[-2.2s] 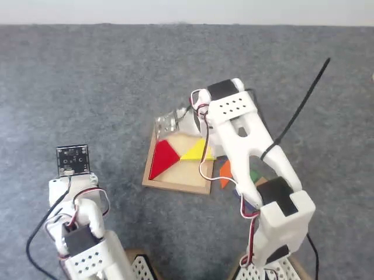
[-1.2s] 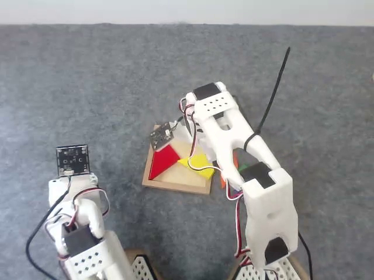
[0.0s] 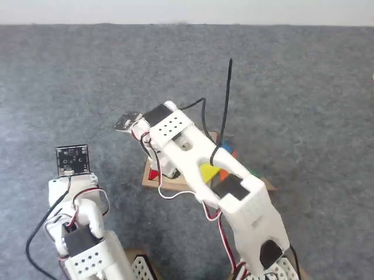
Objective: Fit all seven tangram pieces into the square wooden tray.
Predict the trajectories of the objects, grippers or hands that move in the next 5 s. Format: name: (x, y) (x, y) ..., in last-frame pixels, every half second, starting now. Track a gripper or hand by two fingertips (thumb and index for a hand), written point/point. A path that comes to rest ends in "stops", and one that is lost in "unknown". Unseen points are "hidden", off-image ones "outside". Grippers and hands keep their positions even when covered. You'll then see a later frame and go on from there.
yellow triangle: (205, 170) (213, 169) (212, 168) (210, 166) (200, 160) (189, 153) (185, 147) (182, 142) stops
left gripper: (77, 164)/(83, 164) (77, 164)/(83, 164) (77, 164)/(83, 164) (77, 164)/(83, 164) (77, 164)/(83, 164) (77, 164)/(83, 164) (77, 164)/(83, 164) (85, 159)/(93, 160) (126, 133)/(142, 138) (135, 129)/(151, 133) (136, 130)/(149, 133)
right gripper: (179, 167)/(184, 159) (194, 162)/(200, 155) (195, 156)/(201, 150) (219, 177)/(224, 169) (214, 170)/(219, 164) (209, 163)/(214, 158) (205, 154)/(211, 150) (211, 146)/(217, 142) (256, 142)/(263, 140) (263, 146)/(270, 144) (260, 152)/(268, 151)

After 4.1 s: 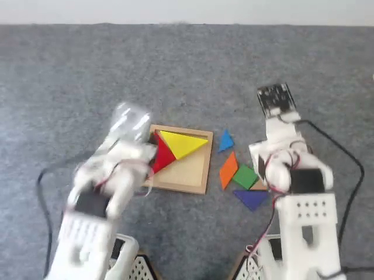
yellow triangle: (182, 143) (182, 142) (181, 142) (181, 142) (181, 142) (181, 142) (180, 142) (179, 142) (182, 140) (185, 137) (189, 135)
red triangle: (159, 156) (159, 156) (159, 156) (159, 156) (159, 156) (159, 156) (158, 156) (158, 156) (160, 154) (163, 150) (166, 147)
square wooden tray: (176, 159) (176, 159) (176, 159) (176, 159) (176, 159) (176, 159) (176, 159) (175, 159) (177, 157) (181, 155) (184, 153)
orange parallelogram: (228, 170) (228, 170) (228, 170) (228, 171) (228, 172) (227, 172) (227, 172) (225, 175) (223, 175) (222, 172) (221, 169)
left gripper: (134, 128)/(152, 134) (135, 129)/(150, 133) (136, 130)/(149, 133) (133, 132)/(145, 134) (120, 137)/(131, 138) (115, 139)/(126, 140) stops
right gripper: (265, 141)/(272, 139) (262, 147)/(270, 146) (259, 154)/(268, 152) (253, 160)/(263, 158) (231, 165)/(245, 164) (220, 166)/(236, 166) (221, 166)/(236, 166) (219, 168)/(234, 169) (217, 167)/(232, 170) (216, 164)/(231, 168) (215, 161)/(230, 166)

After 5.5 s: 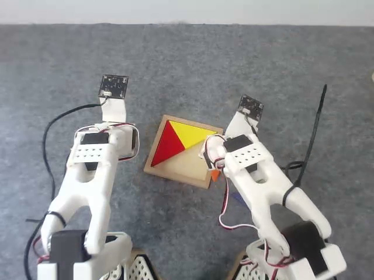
orange parallelogram: (219, 163) (217, 158) (217, 158) (202, 160) (202, 160) (202, 160) (202, 160) (202, 160) (199, 159) (197, 160) (195, 158)
left gripper: (115, 139)/(126, 140) (115, 139)/(126, 140) (115, 139)/(126, 140) (115, 139)/(127, 140) (132, 142)/(144, 145) (184, 151)/(199, 161) (190, 151)/(206, 161) (191, 150)/(207, 162) (191, 151)/(205, 162) (190, 152)/(204, 164) (188, 151)/(202, 162)
right gripper: (213, 156)/(227, 162) (210, 154)/(226, 157) (210, 154)/(226, 157) (215, 153)/(226, 156) (234, 152)/(243, 155) (271, 151)/(280, 155) stops

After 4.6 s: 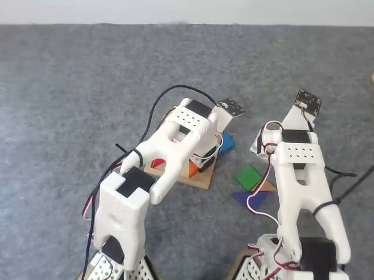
orange parallelogram: (197, 160) (195, 158) (192, 157) (191, 155) hidden hidden hidden (205, 150) (200, 135) (198, 129) (204, 143)
left gripper: (189, 153)/(203, 164) (187, 151)/(201, 162) (186, 150)/(199, 159) (187, 151)/(200, 160) (198, 162)/(210, 171) (196, 159)/(209, 169) (191, 155)/(203, 163) (192, 148)/(206, 156) (192, 134)/(208, 142) (191, 132)/(209, 139) (196, 145)/(212, 154)
right gripper: (272, 151)/(280, 155) (272, 151)/(280, 155) (272, 151)/(280, 155) (279, 151)/(287, 156) (306, 150)/(313, 157) stops

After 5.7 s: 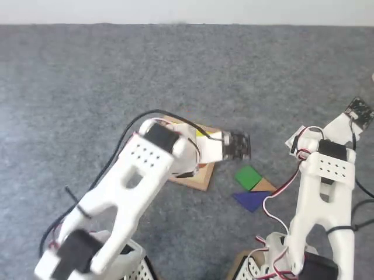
left gripper: (195, 151)/(196, 166) (195, 152)/(189, 167) (193, 145)/(186, 160) (191, 139)/(184, 152) (189, 134)/(182, 146) (176, 114)/(176, 124) (151, 113)/(160, 117) (139, 134)/(145, 135) (131, 148)/(137, 150) (130, 152)/(136, 154) (130, 152)/(136, 154)
right gripper: (305, 152)/(311, 159) (305, 152)/(311, 159) (305, 152)/(311, 159) (305, 152)/(311, 159) (305, 152)/(311, 159) (304, 152)/(311, 159) (289, 152)/(298, 156) (253, 171)/(263, 170) (250, 175)/(260, 173) (250, 178)/(261, 177) (250, 169)/(262, 167)

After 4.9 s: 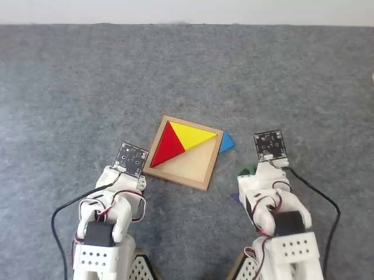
left gripper: (130, 152)/(136, 154) (131, 152)/(137, 154) (132, 152)/(138, 154) (133, 152)/(139, 154) (131, 132)/(137, 131) (148, 102)/(154, 99) (173, 98)/(180, 98) (190, 117)/(196, 118) (193, 124)/(199, 126) (192, 127)/(199, 130) (192, 131)/(198, 135)
right gripper: (248, 169)/(261, 167) (255, 170)/(266, 169) (261, 172)/(270, 171) (267, 174)/(275, 173) stops
human hand: outside outside outside outside outside outside outside (368, 106)/(372, 114) (358, 95)/(369, 103) (360, 86)/(368, 95) (362, 79)/(368, 87)

